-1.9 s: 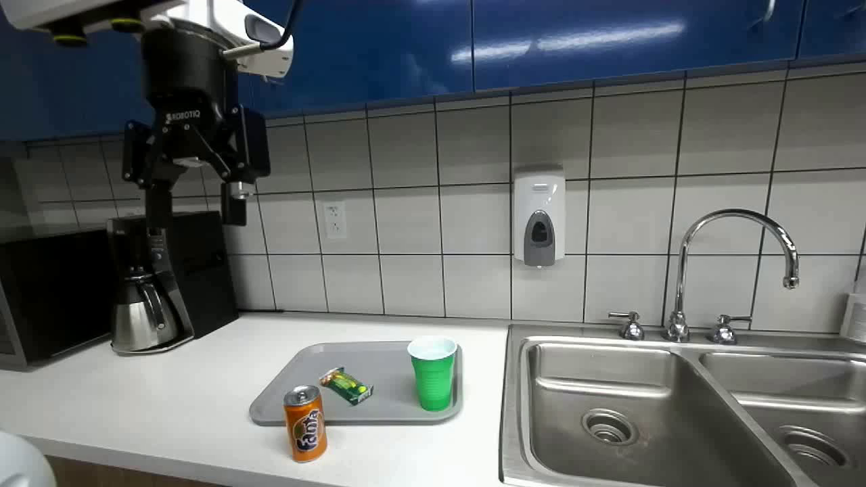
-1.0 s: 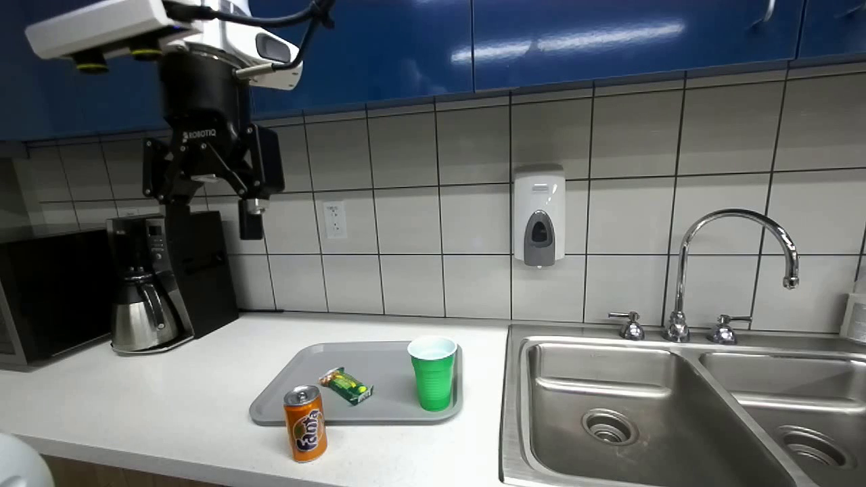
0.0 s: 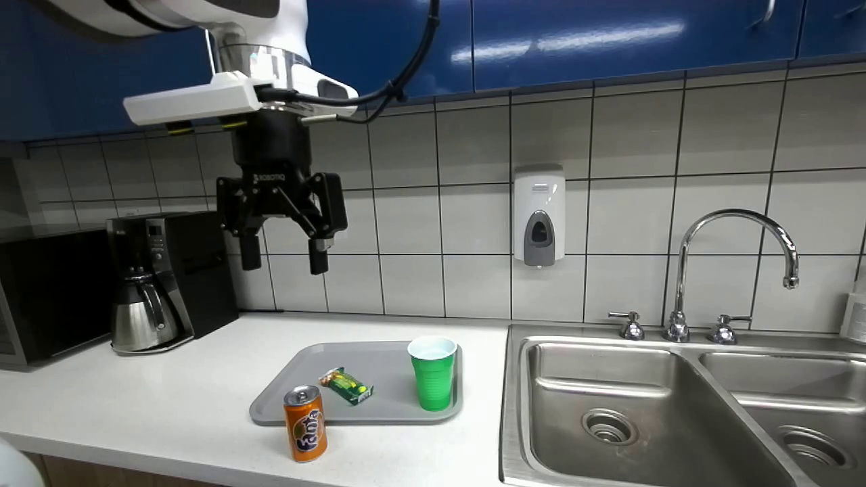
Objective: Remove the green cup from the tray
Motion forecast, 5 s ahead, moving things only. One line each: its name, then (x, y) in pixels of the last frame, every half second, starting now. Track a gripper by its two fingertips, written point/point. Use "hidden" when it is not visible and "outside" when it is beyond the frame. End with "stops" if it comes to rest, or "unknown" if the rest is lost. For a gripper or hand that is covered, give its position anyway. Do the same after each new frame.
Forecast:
gripper: (320, 272)/(255, 269) (361, 283)/(293, 280) (387, 303)/(323, 302) (398, 316)/(340, 317) (411, 324)/(357, 326) (423, 331)/(372, 334) (430, 339)/(382, 343) (434, 346)/(388, 350) (437, 349)/(392, 353) (438, 353)/(394, 357) (427, 361)/(406, 363)

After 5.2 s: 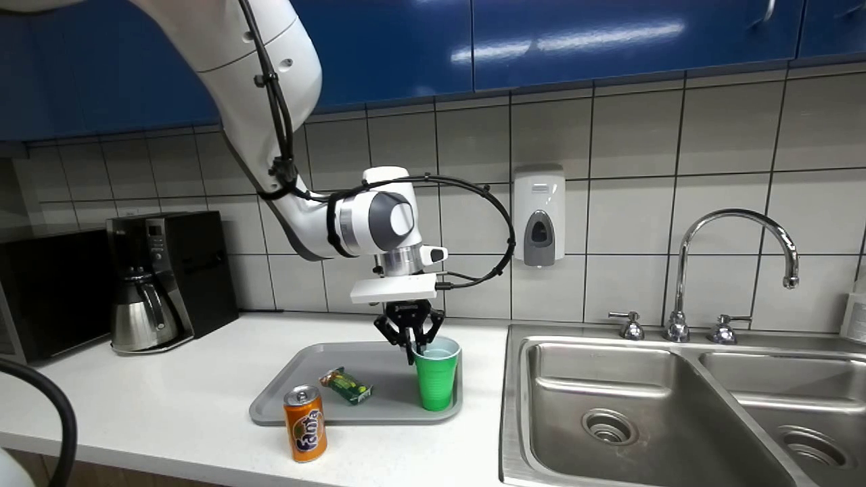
green plastic cup: (436, 372) (438, 369) (440, 362) (443, 355) (443, 348) (433, 319) (425, 295) (428, 303) (430, 312) (431, 325) (429, 347)
gripper: (422, 362)/(412, 363) (418, 362)/(417, 362) (422, 354)/(420, 354) (425, 349)/(423, 350) (424, 341)/(422, 341) (411, 293)/(410, 293) (403, 287)/(401, 288) (399, 291)/(397, 291) (402, 297)/(400, 297) (407, 314)/(405, 314) (404, 335)/(402, 335)

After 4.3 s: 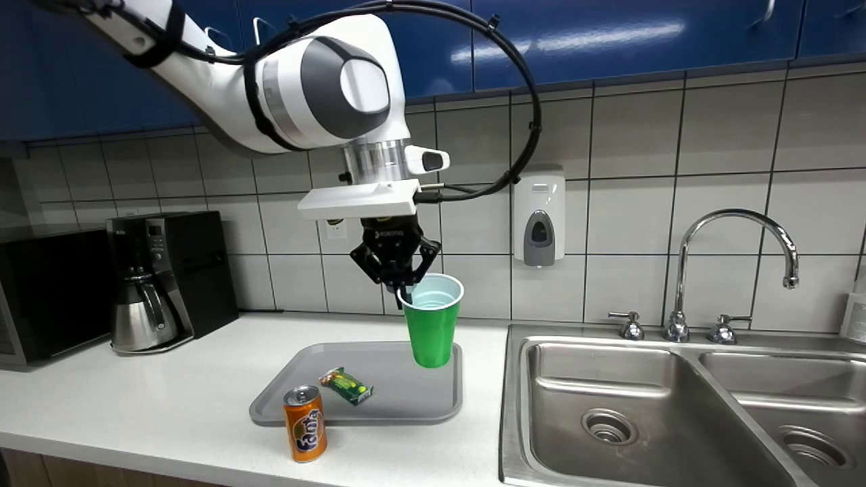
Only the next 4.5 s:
green plastic cup: (432, 318) (429, 340) (427, 362) (425, 382) (425, 396) (425, 407) (424, 418) stops
gripper: (408, 307)/(406, 307) (404, 328)/(402, 328) (404, 350)/(402, 350) (403, 371)/(400, 371) (403, 385)/(401, 385) (404, 393)/(402, 393) (417, 392)/(392, 391) (431, 375)/(382, 374) (432, 348)/(382, 347) (426, 328)/(374, 328)

